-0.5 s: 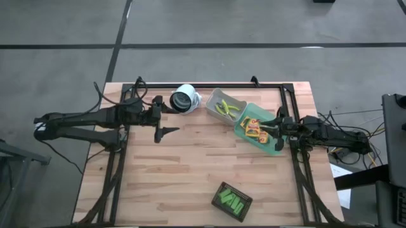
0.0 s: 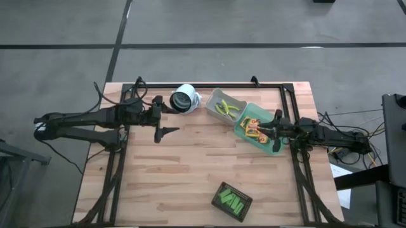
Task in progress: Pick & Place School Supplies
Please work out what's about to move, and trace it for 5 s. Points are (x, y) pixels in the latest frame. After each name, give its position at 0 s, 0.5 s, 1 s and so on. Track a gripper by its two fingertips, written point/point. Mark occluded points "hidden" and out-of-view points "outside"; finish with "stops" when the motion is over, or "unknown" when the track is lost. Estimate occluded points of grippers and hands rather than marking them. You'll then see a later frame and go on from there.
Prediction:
robot's left gripper: (179, 113)/(179, 128) (179, 113)/(179, 128) (179, 113)/(179, 128) (178, 114)/(179, 129) (163, 116)/(163, 131) (158, 120)/(157, 134) (161, 128)/(161, 140) stops

